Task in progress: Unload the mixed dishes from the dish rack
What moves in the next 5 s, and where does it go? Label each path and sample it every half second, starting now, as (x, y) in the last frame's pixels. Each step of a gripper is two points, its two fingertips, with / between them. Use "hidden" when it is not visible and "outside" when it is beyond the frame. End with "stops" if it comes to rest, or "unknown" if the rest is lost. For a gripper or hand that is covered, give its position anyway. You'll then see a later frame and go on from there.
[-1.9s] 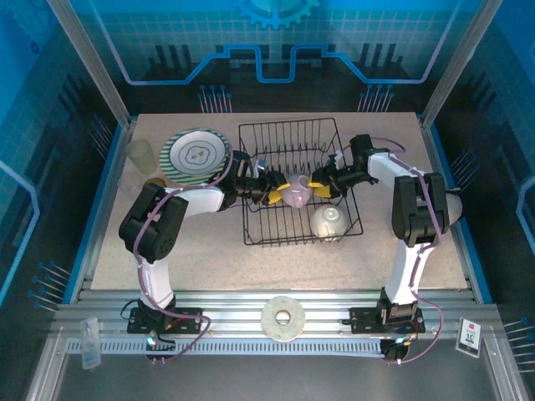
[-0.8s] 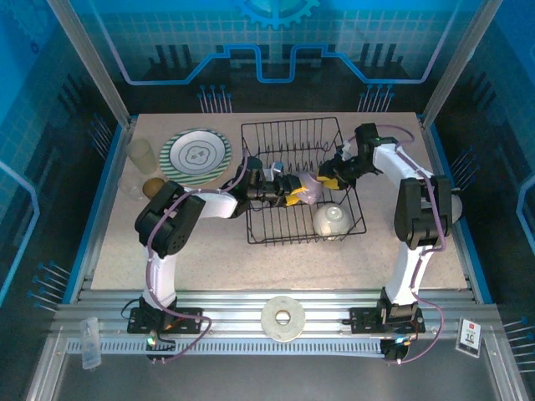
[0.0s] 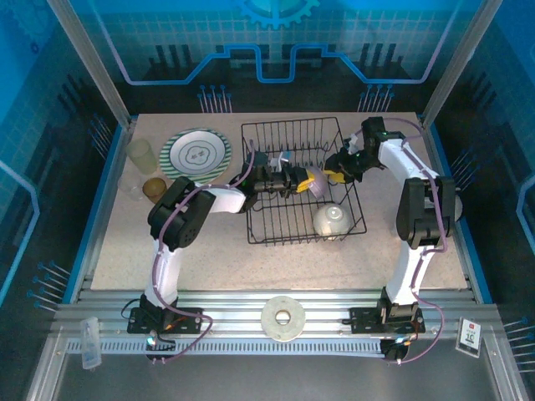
lavender bowl: (313, 184) (312, 187) (310, 186) (302, 167) (278, 150) hidden hidden (206, 192) (209, 194) (210, 190) (211, 188)
robot's left gripper: (312, 181)/(313, 178) (315, 178)/(315, 177) (313, 179)/(313, 179) (310, 159)/(310, 158) (276, 148)/(276, 148) (230, 168)/(231, 168) (219, 193)/(219, 194) (215, 204)/(216, 204) (219, 207)/(219, 208) (218, 202)/(221, 204) (216, 197)/(226, 204)
robot's right gripper: (323, 172)/(330, 178) (322, 175)/(329, 180) (325, 167)/(333, 174) (328, 153)/(340, 162) (327, 138)/(343, 151) (316, 128)/(329, 140) (314, 133)/(328, 144) (315, 146)/(328, 156) (317, 156)/(331, 165) (319, 159)/(333, 168) (319, 160)/(334, 170)

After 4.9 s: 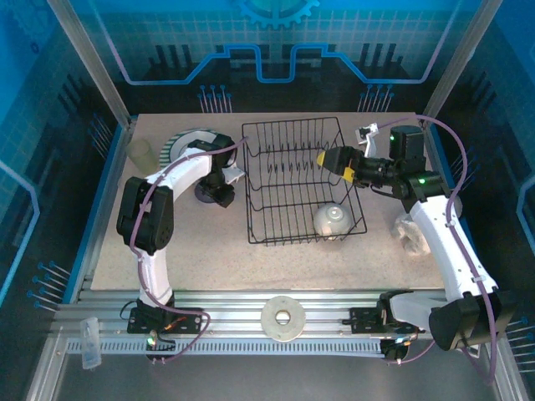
cream bowl: (332, 221) (332, 221) (332, 221) (332, 221) (332, 221) (332, 219) (332, 218) (331, 218) (320, 213) (312, 210) (315, 209)
robot's left gripper: (217, 199)/(224, 204) (207, 180)/(231, 196) (173, 168)/(206, 171) (218, 196)/(242, 186) (242, 211)/(259, 207) (239, 211)/(252, 208) (246, 213)/(250, 213) (250, 214)/(250, 214) (251, 214)/(252, 214) (251, 214)/(252, 214) (255, 211)/(256, 211)
robot's right gripper: (319, 160)/(334, 170) (319, 160)/(334, 170) (323, 168)/(345, 180) (326, 198)/(354, 208) (326, 210)/(355, 219) (323, 210)/(353, 217) (319, 211)/(349, 217) (318, 212)/(347, 217) (306, 205)/(335, 209) (299, 199)/(328, 203) (312, 187)/(341, 191)

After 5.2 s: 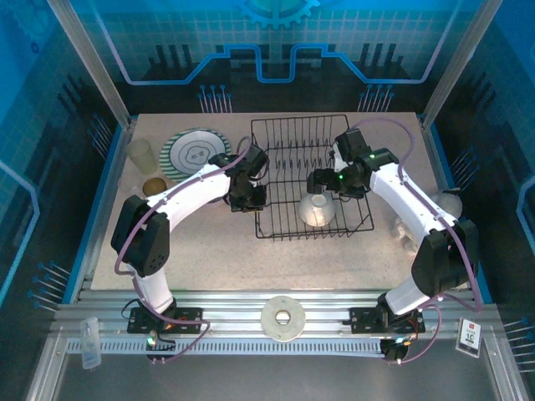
cream bowl: (317, 209) (317, 209) (316, 208) (310, 197) (310, 197) (308, 196) (307, 196) stops
robot's left gripper: (257, 210)/(257, 210) (244, 194)/(268, 191) (249, 195)/(273, 192) (258, 197)/(282, 193) (273, 196)/(298, 189) (277, 197)/(303, 189) (276, 201)/(302, 194) (275, 202)/(302, 195) (275, 205)/(301, 199) (281, 197)/(304, 187) (285, 201)/(307, 190)
robot's right gripper: (312, 189)/(341, 193) (312, 194)/(335, 195) (319, 203)/(335, 206) (315, 190)/(326, 192) (313, 187)/(330, 194) (312, 191)/(327, 199) (313, 191)/(326, 201) (313, 193)/(323, 202) (317, 192)/(325, 200) stops

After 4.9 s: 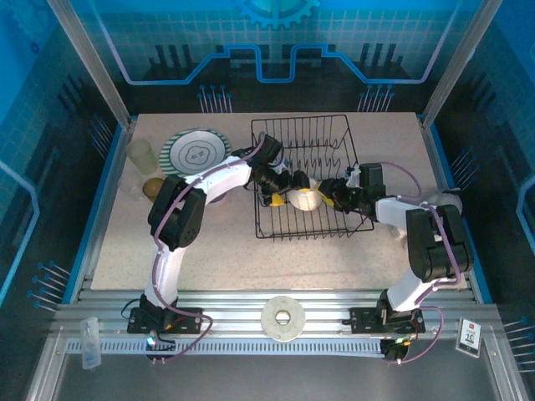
cream bowl: (304, 194) (304, 191) (303, 190) (303, 190) (303, 190) (305, 190) (308, 190) (313, 190) (316, 189) (314, 183) (308, 178)
black wire dish rack: (308, 177) (308, 177) (308, 177) (309, 177) (309, 178) (310, 179) (313, 180) (319, 180) stops
robot's left gripper: (284, 202)/(306, 191) (289, 198)/(310, 186) (292, 196)/(307, 183) (294, 193)/(303, 183) (296, 192)/(303, 182) (301, 183)/(303, 179) (305, 182)/(307, 178) (312, 179)/(314, 176) (320, 175)/(320, 175) (320, 177)/(320, 177) (315, 162)/(315, 162)
robot's right gripper: (318, 191)/(323, 198) (318, 190)/(322, 196) (318, 189)/(322, 195) (319, 187)/(322, 192) (320, 187)/(322, 192) (323, 190)/(324, 191) (325, 190)/(325, 191) (330, 188)/(331, 190) (336, 185)/(339, 190) (337, 184)/(342, 190) (341, 164)/(351, 173)

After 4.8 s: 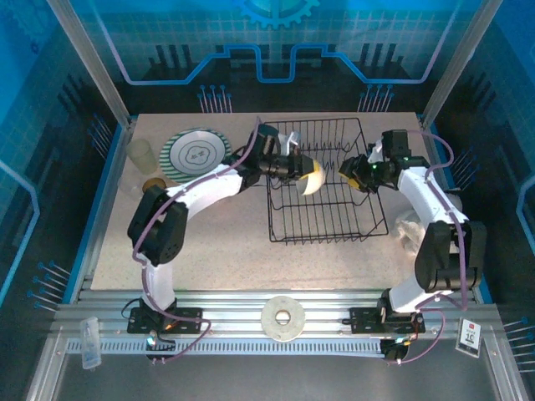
cream bowl: (310, 177) (306, 179) (302, 181) (300, 182) (301, 181) (303, 181) (305, 179) (312, 176) (324, 170) (326, 165) (320, 168)
robot's left gripper: (317, 170)/(317, 169) (305, 180)/(305, 181) (295, 202)/(295, 203) (294, 202)/(294, 203) (295, 201)/(295, 202) (297, 200)/(296, 201) (305, 182)/(298, 208) (314, 171)/(314, 207) (279, 126)/(307, 149) (282, 167)/(307, 171) (294, 173)/(301, 173)
robot's right gripper: (340, 173)/(348, 181) (344, 156)/(358, 166) (322, 151)/(343, 154) (306, 171)/(326, 167) (313, 178)/(326, 174) (318, 176)/(319, 175) (318, 176)/(319, 176) (332, 173)/(333, 173) (343, 167)/(344, 167) (346, 163)/(346, 163) (339, 166)/(340, 166)

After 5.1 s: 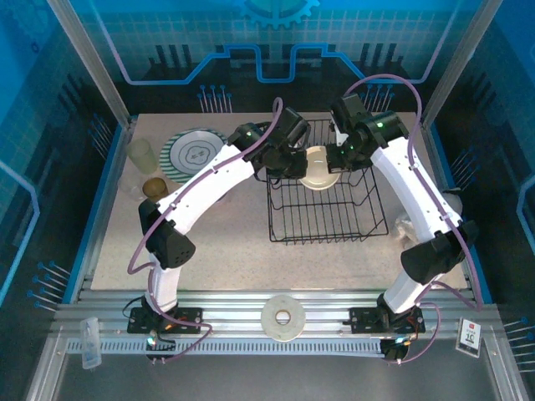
cream bowl: (318, 168) (311, 165) (302, 165) (272, 170) (242, 176) (211, 181) (210, 185) stops
black wire dish rack: (322, 180) (322, 180) (322, 180) (322, 180) (322, 180) (322, 180) (322, 180) (322, 180) (322, 180) (308, 178) (297, 177)
robot's left gripper: (295, 172)/(299, 172) (290, 169)/(291, 169) (281, 168)/(282, 168) (221, 167)/(222, 167) (195, 181)/(195, 181) (196, 189)/(196, 189) (195, 193)/(196, 193) (187, 195)/(202, 186) (180, 185)/(206, 169) (189, 181)/(216, 166) (191, 178)/(216, 163)
robot's right gripper: (338, 166)/(338, 166) (331, 164)/(332, 164) (316, 161)/(341, 158) (310, 162)/(342, 156) (303, 168)/(333, 162) (322, 170)/(353, 170) (354, 175)/(384, 184) (358, 178)/(385, 188) (360, 177)/(386, 189) (339, 175)/(363, 186) (317, 172)/(341, 182)

